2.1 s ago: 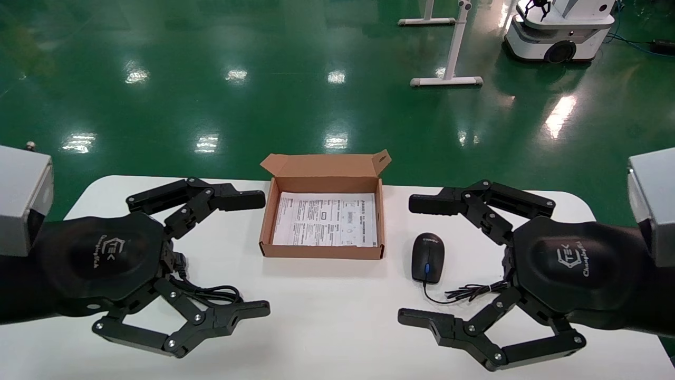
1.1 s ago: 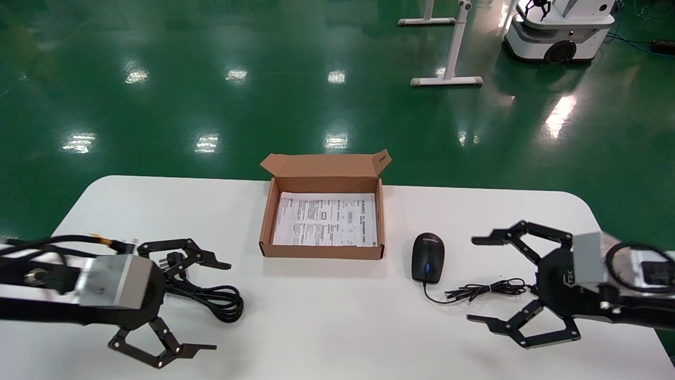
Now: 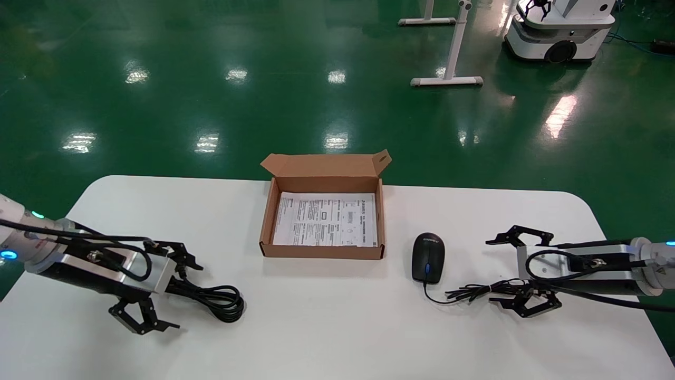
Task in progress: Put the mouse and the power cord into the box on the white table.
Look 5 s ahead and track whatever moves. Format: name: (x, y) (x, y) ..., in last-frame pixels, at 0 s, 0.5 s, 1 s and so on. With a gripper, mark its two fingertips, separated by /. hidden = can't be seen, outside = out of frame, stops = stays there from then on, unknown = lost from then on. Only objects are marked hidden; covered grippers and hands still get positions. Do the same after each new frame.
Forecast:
black wired mouse: (428, 260) (428, 260) (428, 259) (427, 258) (427, 258) (425, 201) (349, 173) (322, 218) (311, 225) (314, 228) (317, 227)
black coiled power cord: (202, 292) (202, 292) (204, 293) (205, 293) (206, 293) (186, 117) hidden hidden hidden (160, 8) (204, 52)
robot's left gripper: (172, 320)/(194, 275) (169, 315)/(190, 272) (174, 312)/(191, 277) (182, 303)/(190, 286) (193, 277)/(195, 272) (185, 123)/(184, 120) outside outside outside outside (199, 47)/(197, 44)
robot's right gripper: (499, 298)/(496, 253) (495, 302)/(492, 258) (492, 296)/(490, 262) (488, 286)/(488, 271) (487, 267)/(487, 263) (470, 158)/(471, 154) (398, 117)/(398, 113) (339, 157)/(340, 154) (330, 184)/(330, 180) (329, 188)/(329, 180) (368, 174)/(370, 152)

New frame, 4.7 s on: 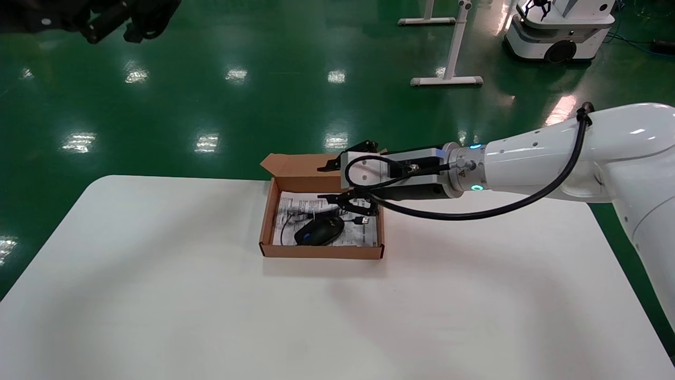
black coiled power cord: (160, 8) (243, 91) (310, 167) (324, 189) (326, 199) (329, 209) stops
robot's left gripper: outside (237, 93)/(236, 90) (308, 171)/(308, 169) (320, 188)/(320, 186) (314, 182)/(314, 178) (322, 183)/(319, 168) (319, 185)/(308, 152) (298, 199)/(283, 149) (267, 255)/(260, 183) (248, 313)/(250, 221) (251, 302)/(251, 214)
robot's right gripper: (332, 188)/(332, 175) (420, 163)/(426, 133) (510, 161)/(524, 118) (531, 163)/(548, 117) (535, 170)/(553, 124) (513, 165)/(533, 119) (482, 171)/(503, 122) (453, 197)/(471, 141) (428, 261)/(438, 188) (419, 314)/(422, 223) (421, 306)/(425, 217)

